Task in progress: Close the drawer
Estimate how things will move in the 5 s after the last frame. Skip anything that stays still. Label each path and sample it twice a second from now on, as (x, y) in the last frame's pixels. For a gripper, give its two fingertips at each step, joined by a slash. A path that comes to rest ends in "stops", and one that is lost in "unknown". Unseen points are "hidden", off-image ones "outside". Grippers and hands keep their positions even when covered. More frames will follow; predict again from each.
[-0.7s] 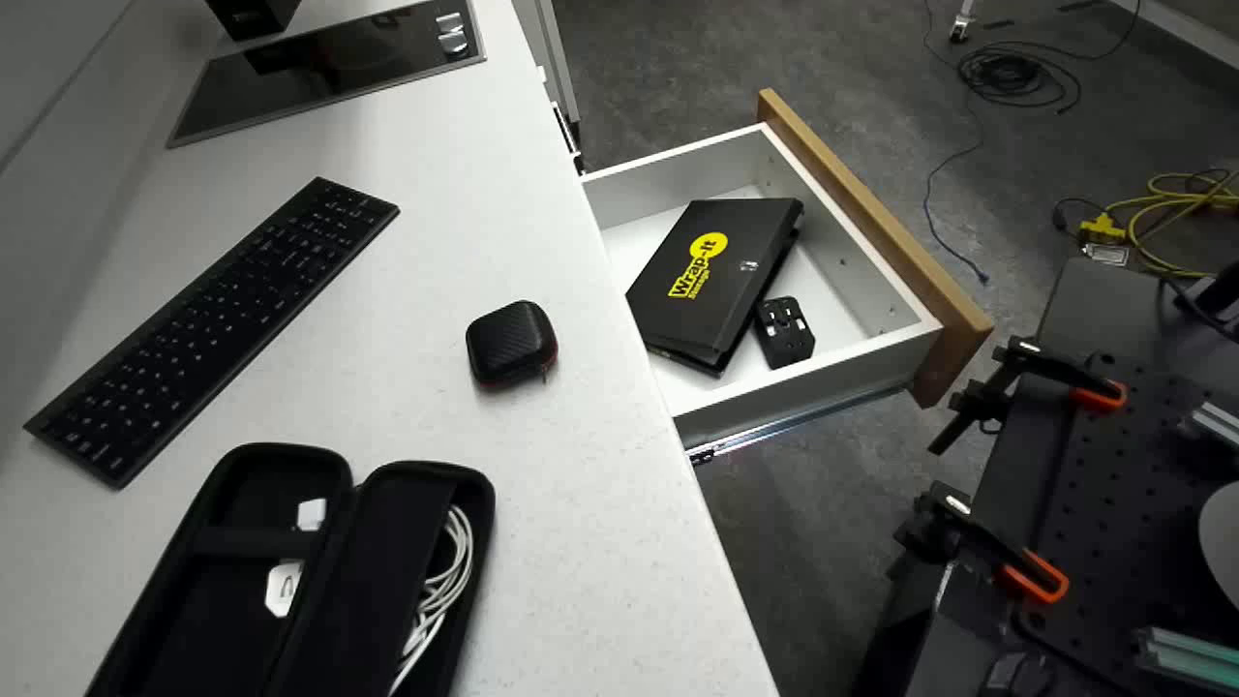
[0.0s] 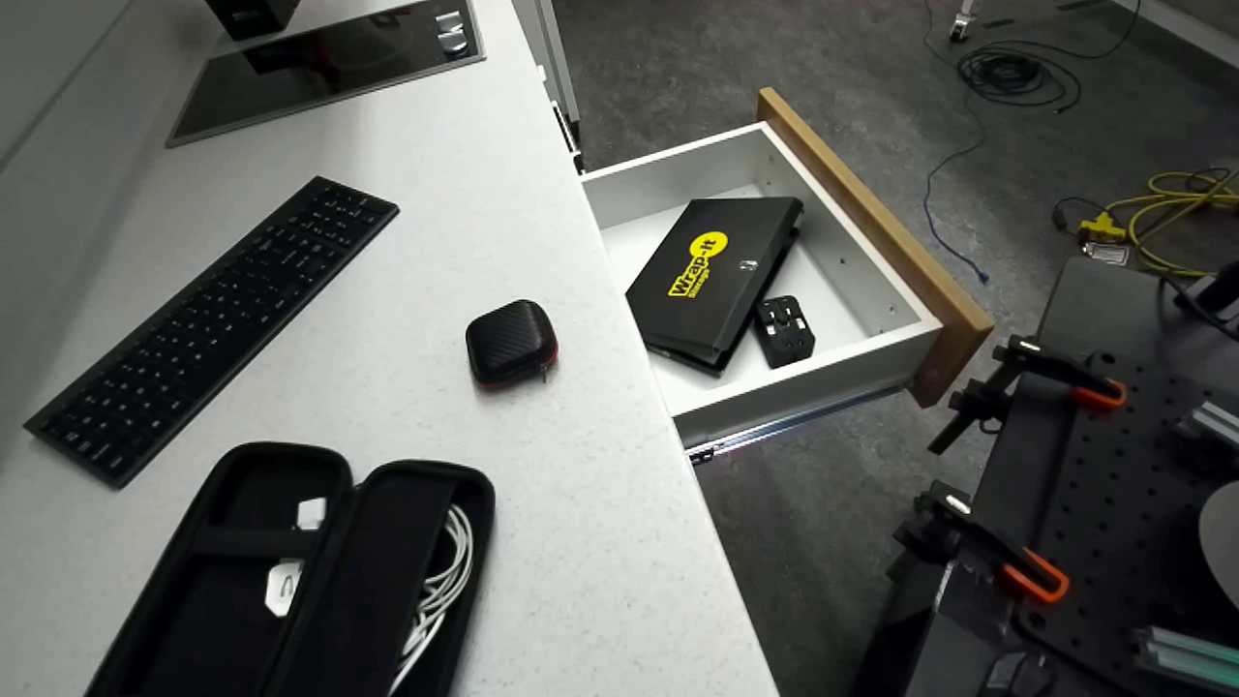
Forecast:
white drawer with wooden front: (771, 277) (771, 277) (771, 277) (771, 277) (771, 277) (767, 278) (748, 284) (718, 293) (697, 299) (632, 318) (568, 337)
black Wrap-It box: (712, 281) (712, 281) (712, 281) (712, 281) (712, 281) (708, 282) (687, 288) (656, 299) (652, 300) hidden hidden
small black adapter: (784, 331) (784, 331) (784, 331) (784, 331) (784, 331) (780, 332) (758, 339) (724, 351) (720, 352) hidden hidden
black robot gripper: outside outside (952, 95)/(962, 99) (944, 110)/(954, 114) (909, 153)/(918, 157) (847, 182)/(855, 188) (812, 173)/(820, 182) (779, 177)/(789, 186) (759, 186)/(769, 195) (696, 214)/(705, 224) (633, 242)/(641, 252)

